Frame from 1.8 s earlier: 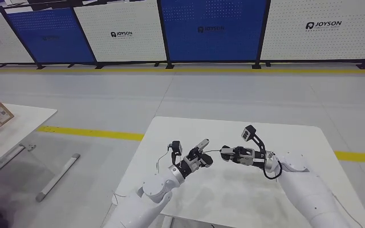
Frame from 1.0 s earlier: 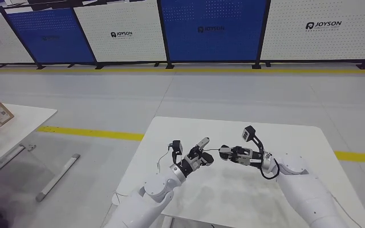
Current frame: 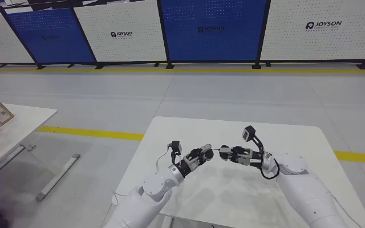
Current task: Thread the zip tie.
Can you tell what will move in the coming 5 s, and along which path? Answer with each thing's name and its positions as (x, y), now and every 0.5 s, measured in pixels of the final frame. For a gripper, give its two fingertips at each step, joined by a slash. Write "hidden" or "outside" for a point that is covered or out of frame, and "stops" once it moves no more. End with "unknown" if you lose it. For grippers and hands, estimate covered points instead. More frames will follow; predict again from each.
black zip tie: (208, 149) (206, 149) (203, 148) (199, 147) (198, 147) (196, 144) (194, 138) (192, 132) (195, 140) (200, 151) (204, 161)
robot's left gripper: (211, 148)/(210, 143) (211, 146)/(211, 146) (210, 146)/(210, 146) (201, 145)/(201, 145) (201, 145)/(201, 145) (198, 136)/(198, 136) (193, 130)/(193, 130) (192, 129)/(192, 129) (199, 135)/(199, 135) (206, 153)/(206, 153) (207, 160)/(207, 160)
robot's right gripper: (219, 149)/(219, 150) (219, 149)/(219, 150) (222, 148)/(221, 151) (240, 142)/(230, 158) stops

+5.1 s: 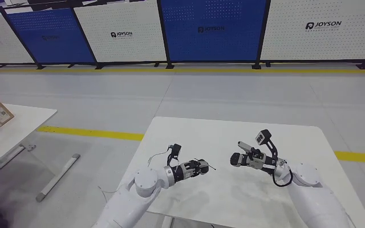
black zip tie: (205, 164) (208, 161) (199, 151) (194, 148) (201, 152) (205, 155) (206, 157) (206, 156) (205, 158) (203, 162) (202, 164)
robot's left gripper: (208, 163)/(209, 162) (211, 160)/(211, 160) (201, 149)/(201, 149) (196, 145)/(196, 145) (199, 145)/(199, 145) (208, 154)/(208, 153) (209, 157)/(209, 156) (210, 156)/(210, 156) (204, 155)/(204, 155) (206, 160)/(206, 160) (206, 162)/(206, 162)

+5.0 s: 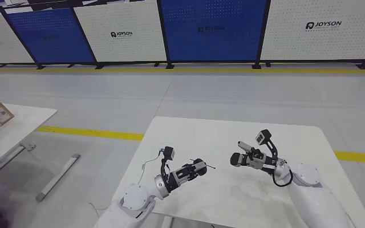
robot's right gripper: (240, 142)/(230, 158) (237, 137)/(249, 152) (236, 136)/(249, 151) (249, 137)/(271, 151) (251, 134)/(273, 149) (257, 149)/(288, 157) (256, 149)/(287, 157) (250, 159)/(277, 157) (252, 161)/(279, 158) (252, 161)/(279, 157) (260, 165)/(288, 160)

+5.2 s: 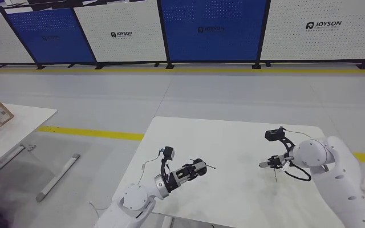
robot's right gripper: (259, 166)/(288, 161) (260, 166)/(289, 161) (261, 164)/(292, 161) (260, 162)/(291, 164) (259, 164)/(289, 166) (258, 165)/(289, 166) (257, 167)/(287, 165) (258, 169)/(289, 168) (264, 168)/(295, 168) (269, 169)/(289, 170) (268, 169)/(286, 170)

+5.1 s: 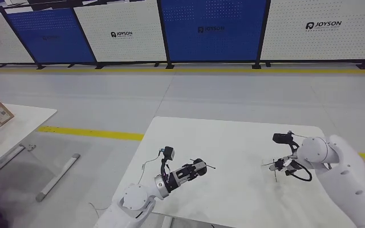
black zip tie: (275, 170) (275, 170) (275, 170) (275, 170) (275, 170) (275, 170) (274, 168) (275, 166) (275, 166) (276, 163) (276, 160)
robot's right gripper: (269, 169)/(286, 170) (269, 170)/(283, 171) (269, 170)/(283, 171) (269, 170)/(280, 172) (270, 171)/(278, 172) (274, 171)/(274, 171) (272, 169)/(273, 169) (274, 167)/(274, 167) (275, 166)/(275, 166) (277, 156)/(277, 156) (276, 156)/(276, 156)

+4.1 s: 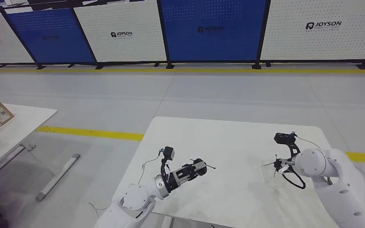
black zip tie: (275, 166) (276, 163) (277, 159) (277, 156) (269, 153) (261, 153) (261, 150) (260, 152) (260, 155) (253, 163) (248, 164)
robot's right gripper: (275, 166)/(275, 166) (276, 156)/(276, 156) (276, 156)/(276, 156) (276, 156)/(276, 156) (271, 153)/(271, 153) (258, 152)/(258, 153) (257, 151)/(258, 151) (256, 154)/(256, 154) (256, 153)/(256, 153) (252, 163)/(253, 163) (246, 163)/(246, 163)

